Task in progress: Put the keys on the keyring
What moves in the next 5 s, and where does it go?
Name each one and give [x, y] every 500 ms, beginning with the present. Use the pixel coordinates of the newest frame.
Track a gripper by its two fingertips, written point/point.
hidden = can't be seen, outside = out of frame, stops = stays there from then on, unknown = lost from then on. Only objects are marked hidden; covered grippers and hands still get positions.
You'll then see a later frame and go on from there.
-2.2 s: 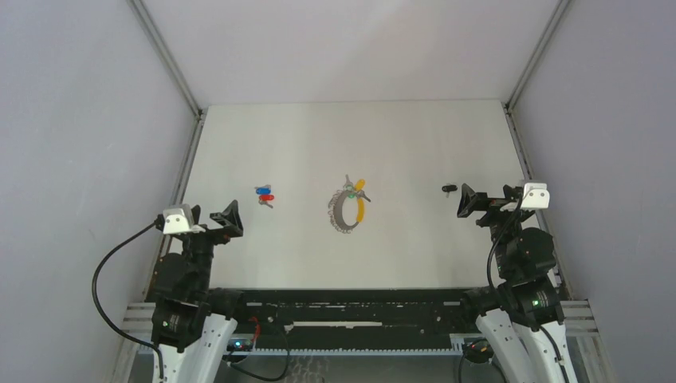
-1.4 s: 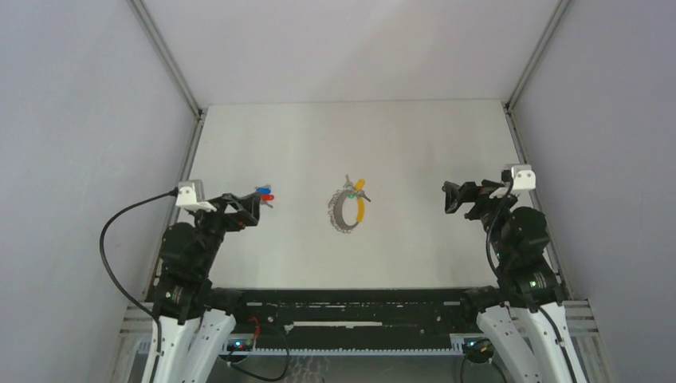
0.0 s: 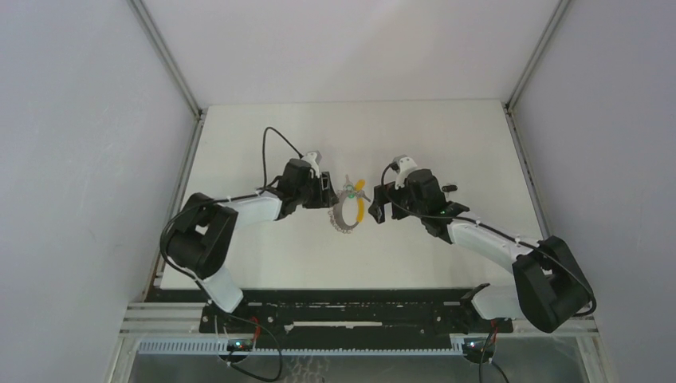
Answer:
large metal keyring with yellow grip: [346, 208] [351, 208] [367, 209] [368, 210] [367, 211] [366, 211] [365, 217] [363, 221] stops
robot's left gripper: [324, 201]/[338, 200] [335, 210]/[343, 211] [351, 211]/[361, 213] [316, 202]/[328, 200] [310, 203]/[322, 200] [310, 203]/[322, 201] [311, 202]/[323, 199] [327, 209]/[336, 204] [332, 211]/[341, 206] [336, 211]/[344, 207] [340, 215]/[345, 213]
robot's right gripper: [369, 210]/[394, 200] [366, 211]/[391, 201] [369, 210]/[393, 201] [346, 207]/[368, 195] [348, 221]/[367, 208] [352, 216]/[361, 210] [355, 221]/[359, 218] [352, 224]/[356, 220] [353, 224]/[356, 221] [349, 228]/[353, 224] [348, 229]/[351, 225]

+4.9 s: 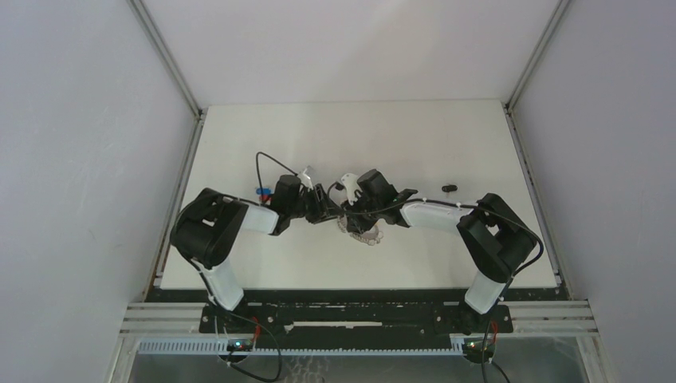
large metal keyring with yellow grip: [360, 224] [361, 224] [357, 217] [343, 202] [340, 205] [339, 210] [342, 215] [346, 216] [352, 212] stops
robot's left gripper: [338, 215]/[344, 212] [344, 212]/[344, 212] [342, 202]/[342, 202] [335, 185]/[335, 185] [337, 190]/[337, 190] [343, 199]/[343, 199] [343, 196]/[344, 199] [324, 189]/[335, 201] [324, 187]/[332, 193] [335, 195]/[339, 197] [338, 199]/[342, 200]
robot's right gripper: [348, 228]/[352, 224] [348, 229]/[352, 225] [343, 218]/[352, 207] [360, 198]/[371, 182] [357, 203]/[362, 182] [350, 207]/[349, 191] [346, 201]/[346, 200] [351, 201]/[351, 200] [358, 201]/[359, 200] stops

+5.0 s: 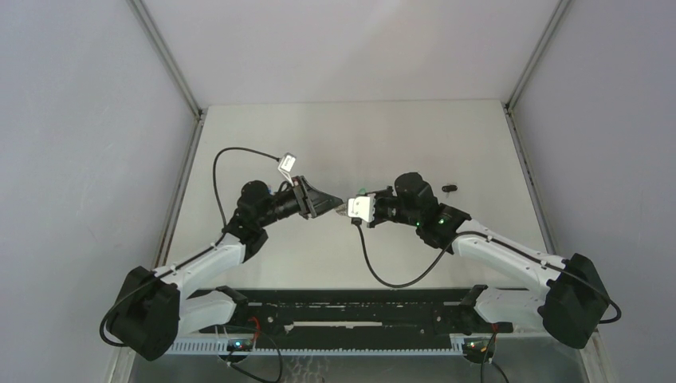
robot's left gripper: [338, 199]/[342, 200] [341, 203]/[343, 203] [339, 206]/[342, 206] [341, 208]/[344, 208] [342, 207]/[344, 207] [344, 206]/[345, 206] [343, 206]/[343, 206] [339, 203]/[339, 203] [339, 189]/[339, 189] [346, 187]/[346, 187] [350, 193]/[350, 193]
robot's right gripper: [356, 199]/[356, 198] [356, 199]/[356, 198] [356, 201]/[356, 200] [355, 200]/[355, 199] [356, 200]/[356, 199] [354, 199]/[355, 198] [354, 200]/[355, 200] [353, 203]/[353, 202] [348, 195]/[349, 194] [356, 201]/[360, 190] [363, 193]/[364, 182]

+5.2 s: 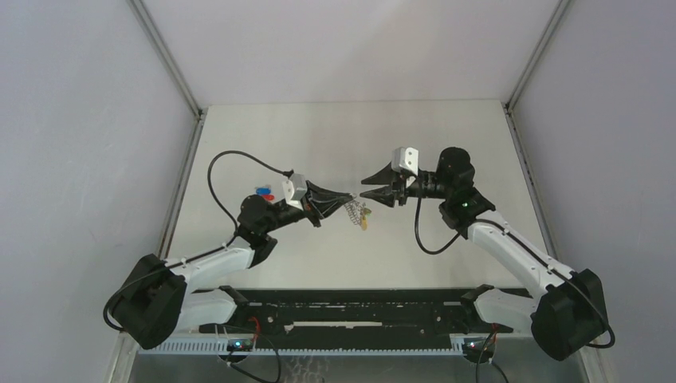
robot's left gripper: [351, 195]/[351, 195] [353, 197]/[353, 197] [353, 196]/[353, 196] [353, 198]/[353, 198] [345, 199]/[347, 204] stops
robot's right gripper: [360, 192]/[361, 182] [357, 198]/[357, 191] [354, 201]/[353, 195] [354, 200]/[354, 200] [351, 199]/[351, 198] [351, 203]/[351, 203] [349, 205]/[349, 205] stops

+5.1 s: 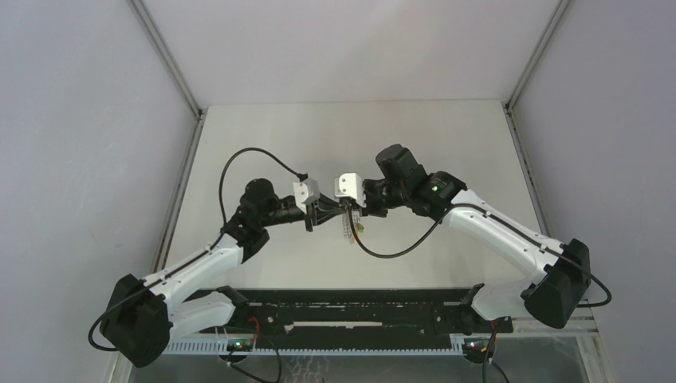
large metal keyring with yellow grip: [351, 224] [350, 223] [349, 223] [349, 222] [350, 219] [344, 218] [338, 218] [335, 224] [336, 229] stops
robot's left gripper: [346, 207]/[346, 209] [349, 209]/[349, 211] [348, 211]/[348, 212] [349, 210]/[350, 210] [348, 207]/[348, 207] [342, 201]/[342, 201] [337, 200]/[337, 200] [335, 216]/[335, 216] stops
robot's right gripper: [351, 209]/[351, 208] [350, 210]/[350, 210] [350, 210]/[350, 210] [349, 209]/[349, 208] [349, 209]/[348, 204] [356, 199]/[359, 184] [365, 186]/[379, 165] [420, 166]/[443, 164] [458, 173]/[473, 177] [458, 173]/[466, 176] [450, 183]/[454, 186]

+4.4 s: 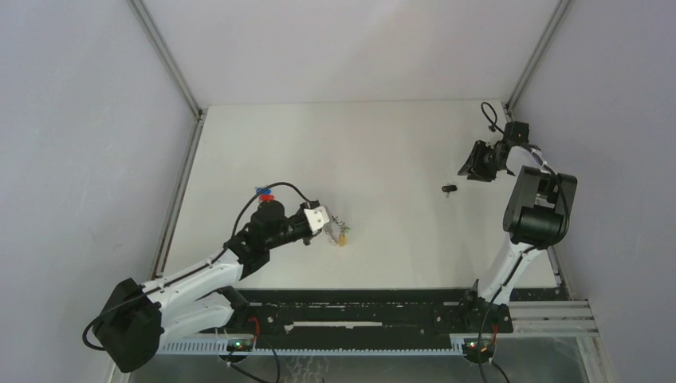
key with black tag: [449, 189] [445, 191] [443, 191] [443, 191] [443, 191] [442, 194] [445, 192] [438, 190] [406, 188] [389, 214] [389, 214]
robot's right gripper: [460, 173]/[468, 176] [451, 182]/[456, 185] [448, 188]/[452, 189] [445, 180]/[451, 179] [449, 187]/[453, 186] [446, 189]/[451, 188] [450, 190]/[452, 189] [450, 186]/[450, 186] [405, 182]/[405, 182] [376, 198]/[376, 198] [382, 191]/[387, 189]

